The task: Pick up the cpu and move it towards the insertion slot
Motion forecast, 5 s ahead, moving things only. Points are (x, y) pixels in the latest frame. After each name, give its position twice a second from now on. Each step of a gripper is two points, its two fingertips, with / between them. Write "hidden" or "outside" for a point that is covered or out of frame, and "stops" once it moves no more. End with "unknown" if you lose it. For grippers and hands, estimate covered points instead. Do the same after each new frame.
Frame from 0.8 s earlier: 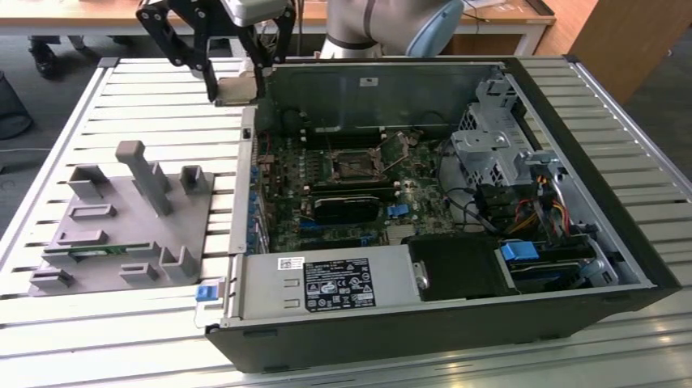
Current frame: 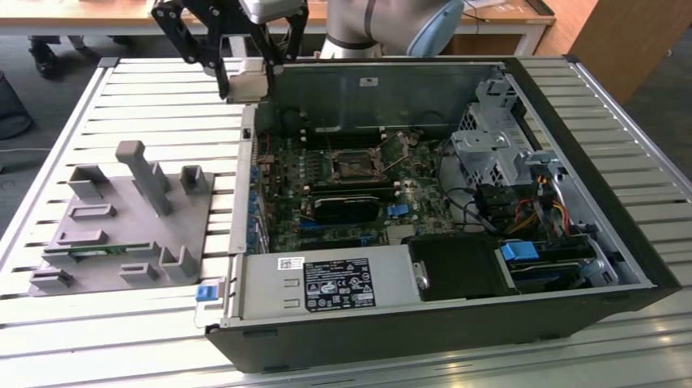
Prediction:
square silver CPU: (248, 88) (255, 86) (262, 85) (269, 83) (275, 82) (282, 80) (289, 79) (294, 77) (299, 75) (304, 73) (308, 71)
gripper: (269, 90)/(228, 91) (275, 88)/(235, 89) (282, 86)/(242, 87) (289, 85)/(249, 86) (296, 83)/(257, 84) (302, 82)/(263, 83) (308, 81)/(269, 82) (314, 79)/(275, 80) (319, 78)/(281, 78) (323, 76)/(286, 77) (327, 74)/(290, 74)

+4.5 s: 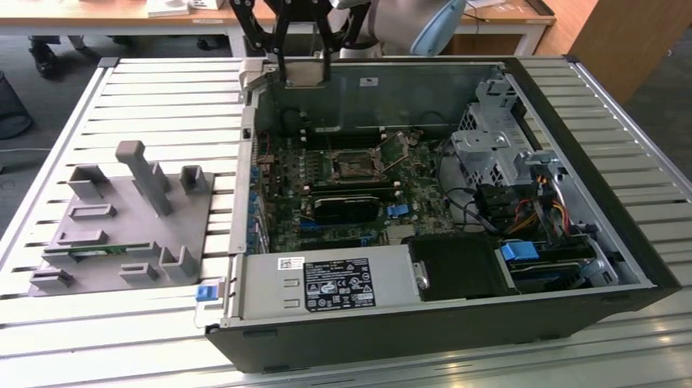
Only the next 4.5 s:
square silver CPU: (304, 73) (308, 71) (312, 70) (316, 68) (322, 67) (329, 65) (337, 63) (344, 62) (350, 61) (356, 60)
gripper: (323, 76)/(286, 77) (327, 74)/(290, 74) (331, 71)/(294, 72) (334, 69)/(298, 70) (339, 68)/(303, 68) (344, 66)/(309, 66) (352, 65)/(317, 65) (361, 63)/(327, 64) (366, 62)/(332, 63) (373, 63)/(339, 63)

